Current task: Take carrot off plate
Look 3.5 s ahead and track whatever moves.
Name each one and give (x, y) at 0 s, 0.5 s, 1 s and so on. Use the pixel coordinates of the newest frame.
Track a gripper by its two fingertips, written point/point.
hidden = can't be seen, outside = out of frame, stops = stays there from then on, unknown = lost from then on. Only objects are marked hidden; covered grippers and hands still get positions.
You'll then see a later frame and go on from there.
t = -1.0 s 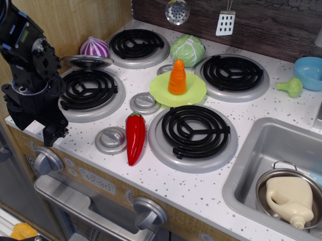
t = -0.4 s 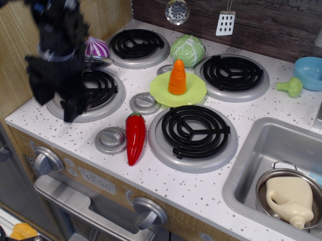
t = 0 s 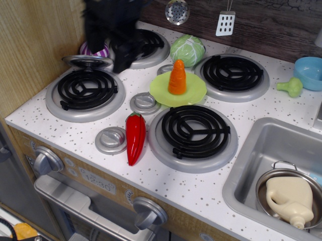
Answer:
orange toy carrot: (178, 79) (178, 79) (178, 79) (178, 78) (178, 79) (164, 69) (146, 65) (140, 70)
black robot gripper: (94, 52)/(118, 72) (134, 57)/(156, 78) (151, 58)/(171, 78) (162, 67)/(182, 84) (168, 77)/(184, 88) (156, 67)/(170, 79) (138, 62)/(151, 75) (132, 68)/(144, 80)

